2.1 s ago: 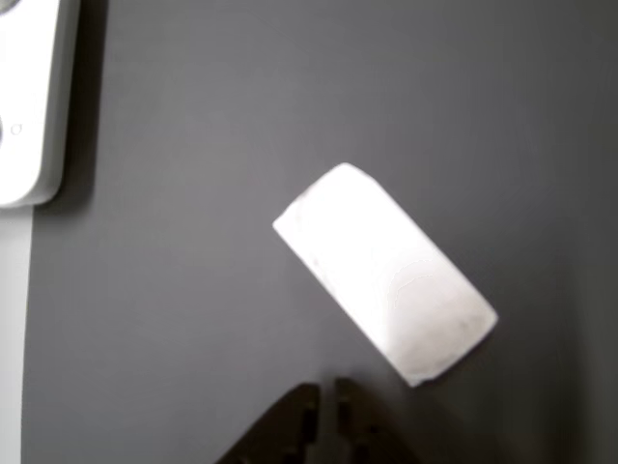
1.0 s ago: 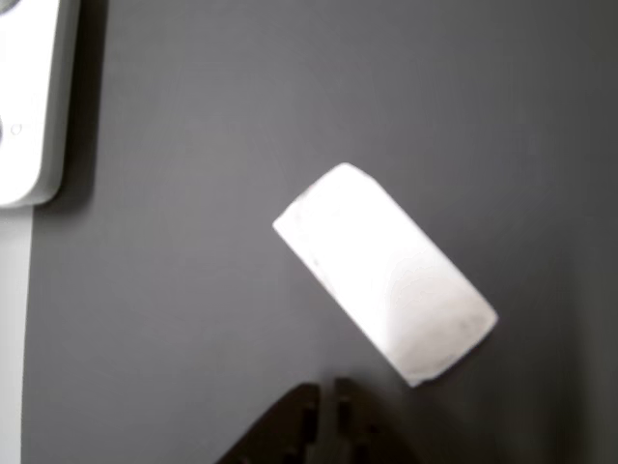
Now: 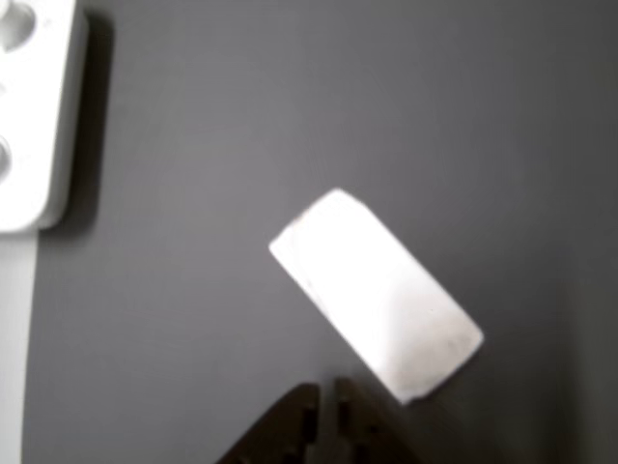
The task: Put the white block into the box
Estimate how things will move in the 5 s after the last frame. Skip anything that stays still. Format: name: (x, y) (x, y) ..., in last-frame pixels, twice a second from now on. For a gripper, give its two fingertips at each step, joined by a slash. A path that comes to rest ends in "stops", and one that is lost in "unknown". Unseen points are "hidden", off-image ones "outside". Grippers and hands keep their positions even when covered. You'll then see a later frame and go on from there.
white block: (375, 295) (334, 239) (331, 246) (303, 274) (269, 307) (278, 285) (284, 264) (252, 270) (245, 297) (254, 319) (262, 332)
black gripper: (313, 387)/(341, 381) (314, 388)/(342, 382) (314, 388)/(341, 382) (313, 388)/(341, 381) (313, 388)/(342, 381) (313, 388)/(341, 381) (235, 377)/(339, 379) (144, 385)/(339, 379) (139, 384)/(340, 379) (144, 383)/(340, 379) (134, 384)/(340, 379)

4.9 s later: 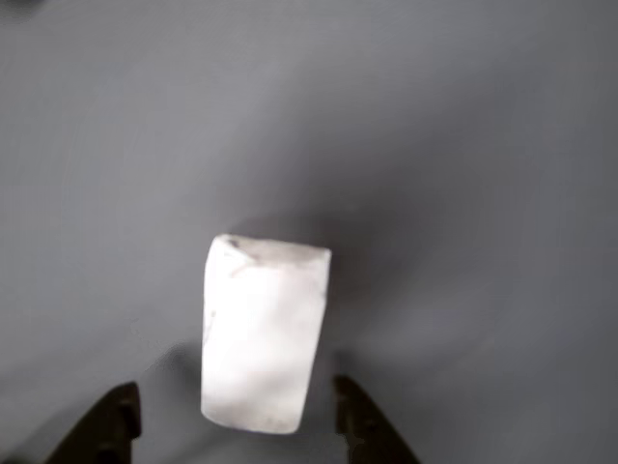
white block: (263, 332) (259, 332) (252, 349) (246, 356) (249, 371) (262, 378) (279, 375) stops
black gripper: (131, 385)/(340, 379) (144, 383)/(340, 379) (155, 381)/(339, 379) (162, 380)/(339, 378) (163, 380)/(338, 376) (194, 376)/(340, 377) (215, 377)/(348, 380) stops

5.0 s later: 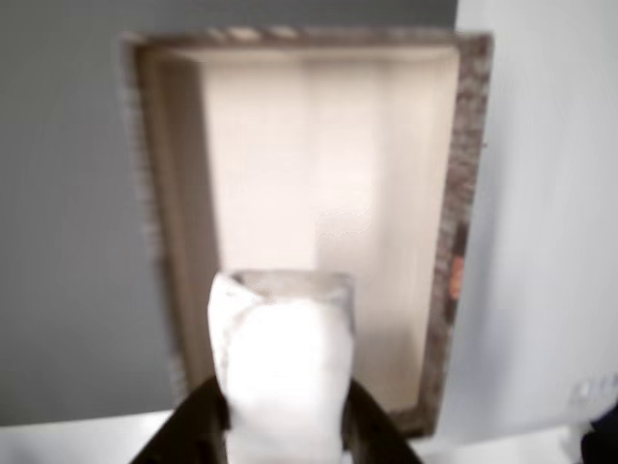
white block: (283, 375) (283, 375) (283, 375) (283, 375) (272, 373) (253, 369) (234, 364) (241, 306) (329, 258) (459, 271) (616, 304)
black gripper: (219, 377)/(350, 381) (219, 377)/(349, 381) (219, 377)/(349, 381) (219, 377)/(349, 381) (200, 379)/(346, 381) (168, 382)/(342, 380) (135, 385)/(338, 380) (131, 386)/(338, 379) (151, 381)/(339, 379) (188, 380)/(339, 379) (286, 382)/(340, 381)

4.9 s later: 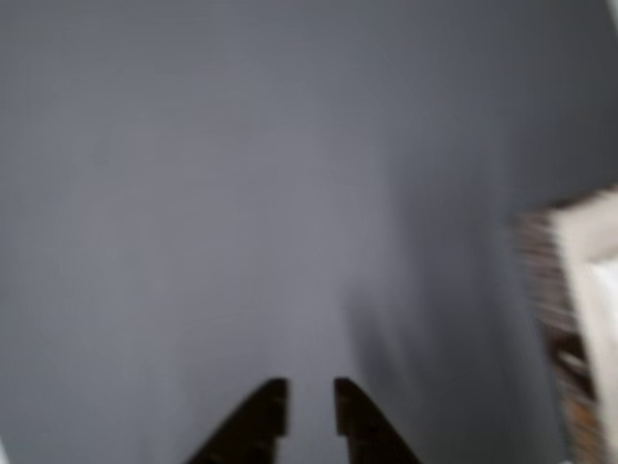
black gripper: (282, 381)/(340, 381) (302, 385)/(341, 381) (315, 388)/(341, 381) (315, 388)/(341, 381) (315, 387)/(341, 381) (304, 384)/(339, 381) (300, 384)/(339, 381) (312, 386)/(340, 381) stops

